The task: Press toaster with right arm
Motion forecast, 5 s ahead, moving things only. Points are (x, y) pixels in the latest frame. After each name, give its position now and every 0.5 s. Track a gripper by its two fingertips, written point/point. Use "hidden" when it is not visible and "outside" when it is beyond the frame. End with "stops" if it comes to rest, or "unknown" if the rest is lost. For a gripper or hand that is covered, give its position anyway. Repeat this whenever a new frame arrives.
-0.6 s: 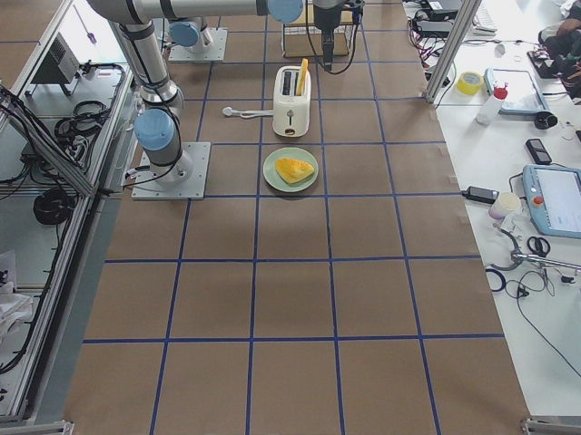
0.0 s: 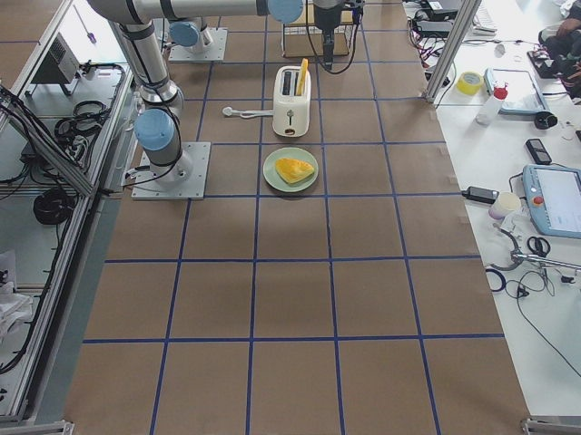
toaster lever: (290, 113) (290, 113) (290, 113) (290, 113) (290, 114) (290, 117) (290, 120) (290, 122) stops
black robot gripper: (328, 70)/(330, 70) (315, 83)/(317, 83) (302, 97)/(305, 97) (294, 107)/(296, 107) (289, 114)/(292, 114) (290, 116)/(292, 116) (290, 119)/(292, 119) (289, 121)/(292, 121) stops

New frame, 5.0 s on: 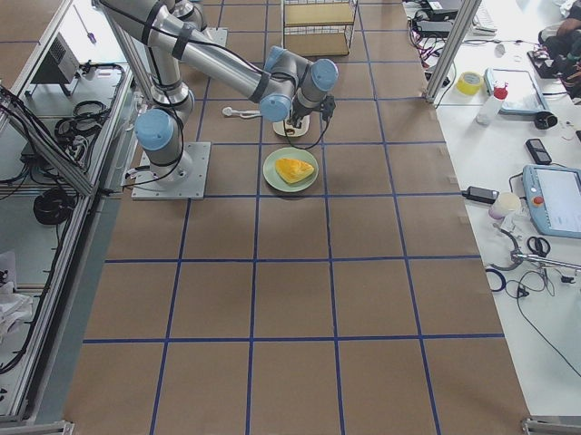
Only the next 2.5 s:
toaster lever: (290, 125) (290, 121) (290, 117) stops
black robot gripper: (290, 125)/(292, 125) (305, 114)/(308, 114) (321, 102)/(323, 102) (334, 89)/(337, 89) (334, 68)/(336, 68) (334, 56)/(336, 56)

